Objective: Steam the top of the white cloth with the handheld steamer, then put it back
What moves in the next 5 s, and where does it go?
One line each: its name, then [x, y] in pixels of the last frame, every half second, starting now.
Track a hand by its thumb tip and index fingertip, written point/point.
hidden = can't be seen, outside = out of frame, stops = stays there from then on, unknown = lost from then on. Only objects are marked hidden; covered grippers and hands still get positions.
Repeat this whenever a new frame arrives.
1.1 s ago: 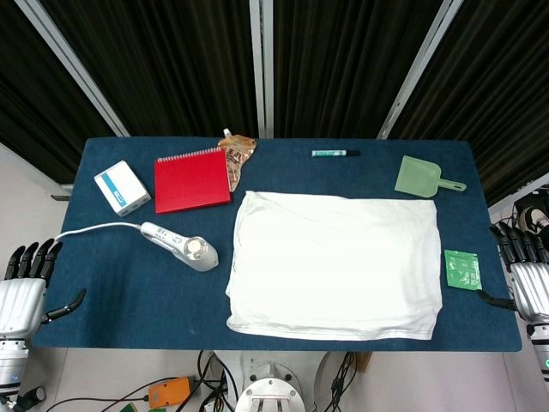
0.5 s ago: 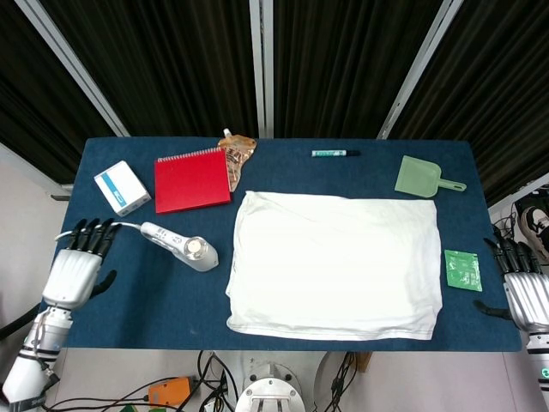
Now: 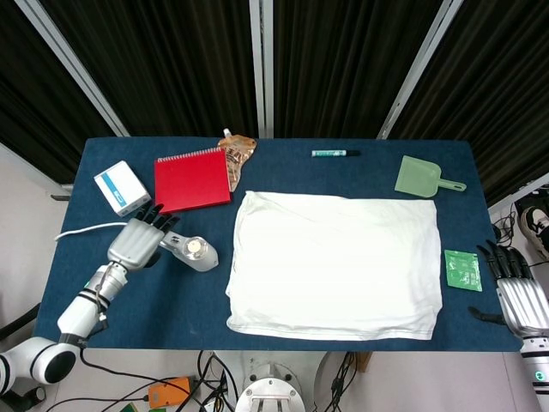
white handheld steamer: [183, 247] [183, 247] [183, 247] [181, 249] [180, 252] [189, 253] [254, 267] [272, 258] [254, 232] [250, 224] [280, 236]
left robot hand: [160, 254]/[178, 218] [166, 251]/[181, 221] [166, 253]/[178, 229] [166, 258]/[176, 236] [165, 264]/[175, 242] [179, 262]/[186, 238] [245, 272]/[253, 248] [267, 264]/[274, 241] [248, 241]/[253, 217] [246, 234]/[246, 210] [277, 247]/[280, 223]
right robot hand: [469, 308]/[477, 245] [470, 312]/[479, 250] [469, 312]/[479, 251] [471, 312]/[481, 250] [468, 314]/[477, 252] [449, 328]/[445, 266] [439, 345]/[422, 283] [428, 345]/[409, 285] [425, 340]/[411, 281] stops

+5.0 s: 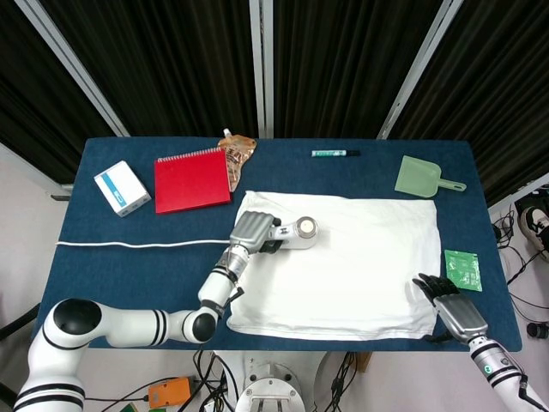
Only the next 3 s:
white handheld steamer: [280, 236] [262, 247] [219, 246] [176, 235] [167, 250] stops
left robot hand: [277, 247]/[280, 223] [258, 259]/[261, 235] [216, 258]/[217, 237] [170, 251]/[165, 226] [161, 265]/[158, 241] [162, 270]/[159, 224] [82, 270]/[56, 221]
right robot hand: [424, 337]/[413, 280] [422, 337]/[410, 278] [425, 333]/[414, 274] [447, 324]/[440, 262] [457, 318]/[456, 254] [482, 311]/[491, 247] [492, 300]/[508, 234]

